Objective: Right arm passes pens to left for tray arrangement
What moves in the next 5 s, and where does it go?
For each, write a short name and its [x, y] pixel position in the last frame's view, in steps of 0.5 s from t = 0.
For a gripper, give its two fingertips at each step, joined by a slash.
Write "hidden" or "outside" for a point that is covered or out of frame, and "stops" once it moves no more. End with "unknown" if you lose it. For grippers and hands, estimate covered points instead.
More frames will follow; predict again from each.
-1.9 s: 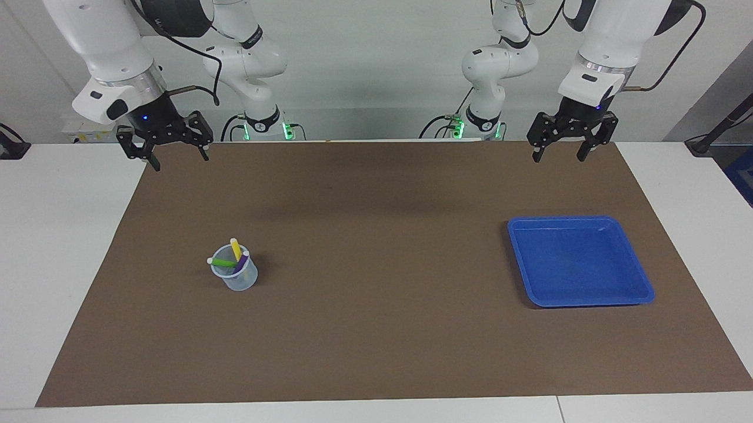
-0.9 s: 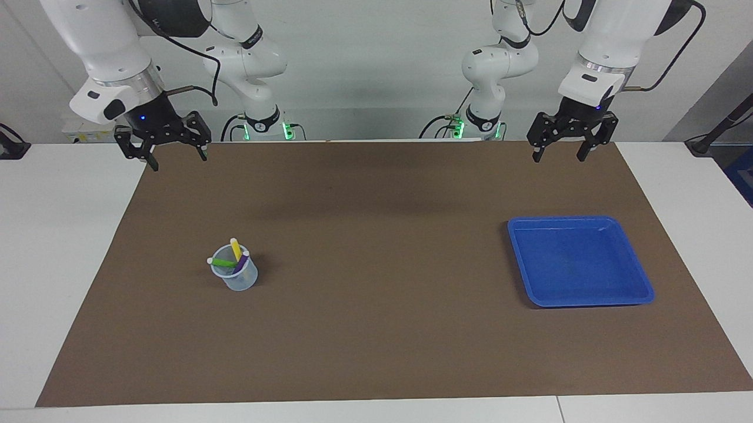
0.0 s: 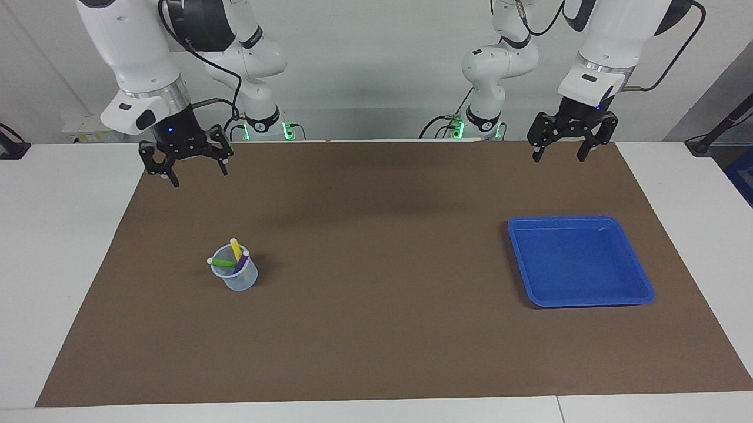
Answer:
robot's right gripper: [184, 199]/[228, 188] [190, 232]/[230, 222] [193, 243]/[232, 233] [204, 250]/[241, 240] [216, 250]/[246, 242] [217, 252]/[245, 245] [222, 252]/[241, 247] [224, 252]/[239, 248] stops

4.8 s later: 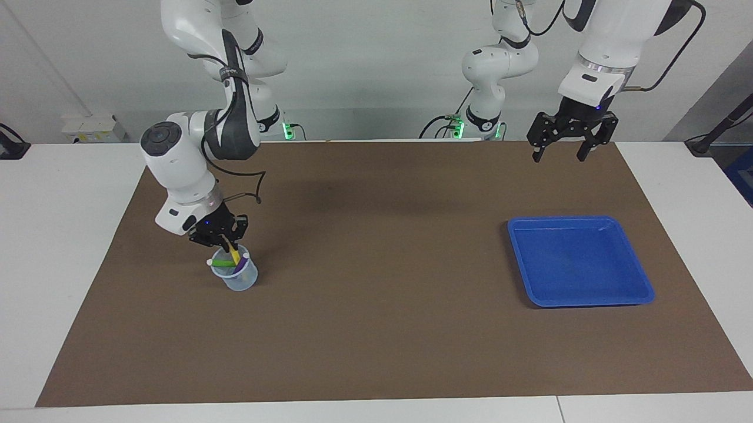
yellow pen: [239, 262] [237, 257] [236, 241] [259, 222] [305, 206] [344, 198] [373, 194] [410, 186] [425, 183] stops
robot's left gripper: [539, 159]/[580, 158] [539, 159]/[580, 158] [541, 159]/[582, 158] [546, 158]/[586, 156] [537, 163]/[576, 161] [529, 175]/[563, 174] [525, 192]/[550, 192] [510, 200]/[518, 184] [504, 204]/[502, 181] [464, 209]/[461, 183] [447, 207]/[443, 180]
robot's right gripper: [229, 250]/[235, 249] [224, 241]/[231, 239] [222, 224]/[229, 222] [242, 203]/[249, 200] [297, 185]/[304, 183] [328, 180]/[334, 179] [374, 173]/[380, 172] [410, 164]/[416, 164] stops

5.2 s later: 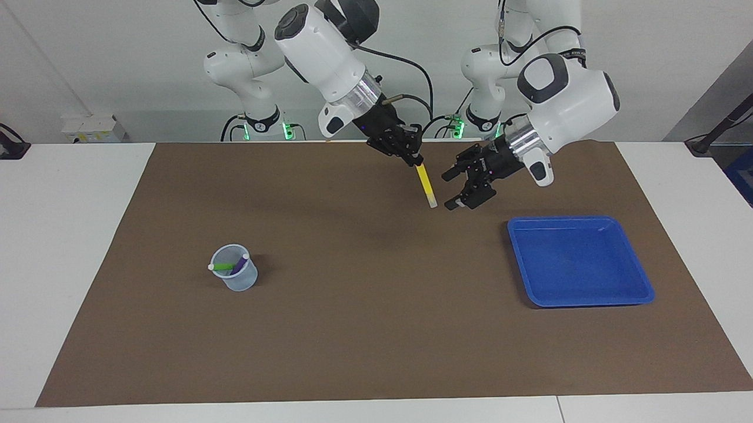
yellow pen: [425, 183] [425, 183] [425, 183] [426, 183] [428, 179] [442, 178] [462, 179] [482, 185] [523, 201] [565, 233] [594, 259]
robot's left gripper: [442, 205]/[439, 179] [431, 200]/[429, 179] [426, 195]/[425, 182] [421, 189]/[421, 182] [422, 187]/[422, 181] [440, 189]/[440, 184] [458, 188]/[461, 184] [490, 195]/[495, 193] [527, 214]/[534, 213] [570, 240]/[577, 241] [595, 264]/[602, 265]
robot's right gripper: [415, 164]/[420, 163] [415, 164]/[420, 163] [415, 164]/[420, 163] [414, 164]/[420, 164] [415, 164]/[420, 164] [405, 160]/[430, 158] [375, 167]/[410, 160] [318, 183]/[356, 171] [261, 214]/[301, 200] [246, 255]/[283, 240] [231, 265]/[266, 250]

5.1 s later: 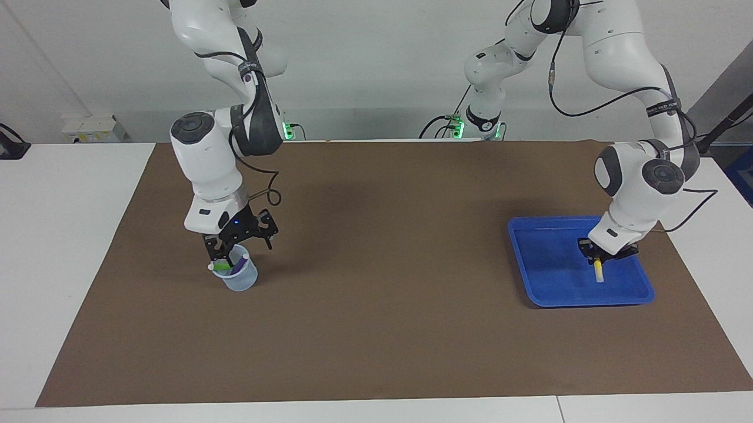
green pen: [228, 267] [228, 267] [228, 267] [228, 267] [236, 266] [234, 267] [230, 268] [228, 267] [230, 265] [241, 258] [240, 258]
robot's left gripper: [597, 267]/[604, 267] [606, 269]/[613, 269] [603, 263]/[609, 263] [603, 261]/[609, 261] [599, 262]/[608, 262] [591, 261]/[615, 260] [591, 263]/[623, 261] [594, 261]/[629, 260] [585, 255]/[618, 254] [568, 251]/[598, 247] [549, 249]/[577, 242]
robot's right gripper: [229, 266]/[264, 250] [233, 272]/[260, 260] [236, 272]/[257, 262] [235, 271]/[249, 265] [239, 268]/[240, 267] [239, 266]/[239, 266] [231, 270]/[252, 260] [235, 264]/[255, 254] [239, 261]/[248, 257] stops

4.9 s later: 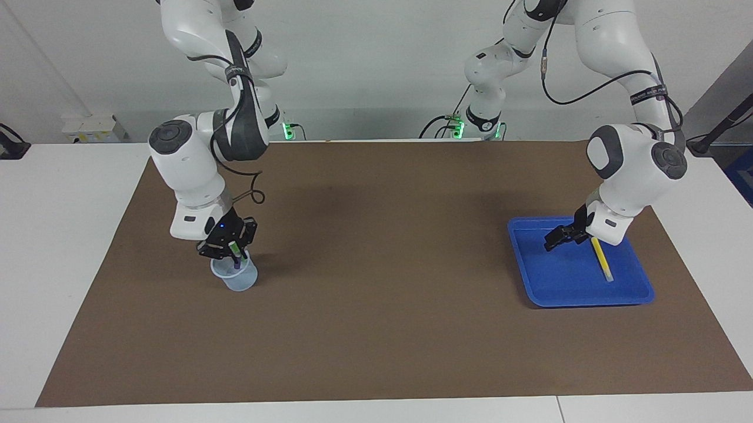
purple pen: [235, 260] [232, 248] [235, 236] [264, 217] [303, 198] [336, 187] [410, 164] [426, 157] stops
robot's left gripper: [550, 249]/[577, 242] [547, 249]/[574, 241] [546, 249]/[573, 241] [546, 245]/[573, 237] [544, 240]/[571, 231] [540, 232]/[567, 223] [520, 239]/[539, 225] [501, 227]/[510, 207] [502, 180]/[514, 159] [488, 194]/[486, 166] [489, 194]/[480, 163]
robot's right gripper: [237, 261]/[244, 258] [230, 252]/[237, 248] [232, 235]/[239, 231] [264, 212]/[271, 207] [299, 198]/[307, 194] [348, 180]/[355, 178] [400, 163]/[407, 161] [413, 157]/[420, 156] [419, 154]/[425, 153] stops

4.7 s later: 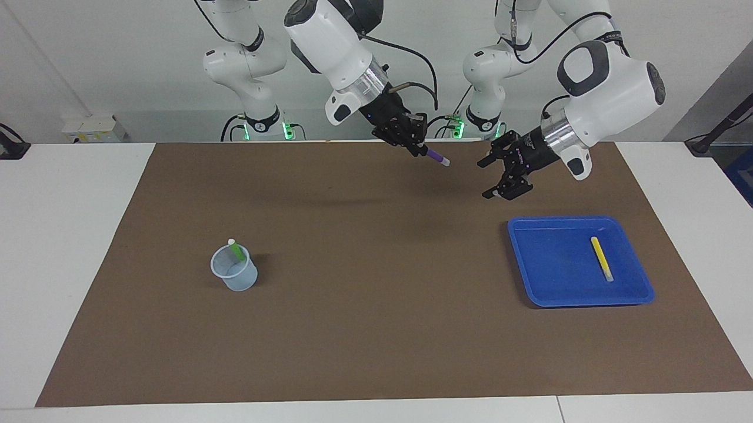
purple pen: [431, 154] [431, 154] [431, 154] [431, 154] [431, 154] [432, 152] [434, 152] [436, 153] [446, 159] [474, 176] [498, 199]
robot's left gripper: [486, 196]/[481, 168] [488, 193]/[476, 160] [467, 185]/[457, 151] [449, 179]/[442, 146] [436, 172]/[431, 141] [431, 163]/[429, 152] [431, 161]/[430, 154] [437, 165]/[437, 159] [438, 166]/[440, 161] [466, 180]/[471, 178] [498, 212]/[504, 211]
robot's right gripper: [419, 154]/[425, 153] [419, 154]/[425, 153] [419, 154]/[425, 153] [419, 154]/[425, 153] [419, 154]/[425, 153] [419, 154]/[425, 153] [422, 153]/[422, 153] [420, 154]/[420, 154] [371, 178]/[380, 175] [291, 214]/[326, 196] [233, 242]/[270, 224]

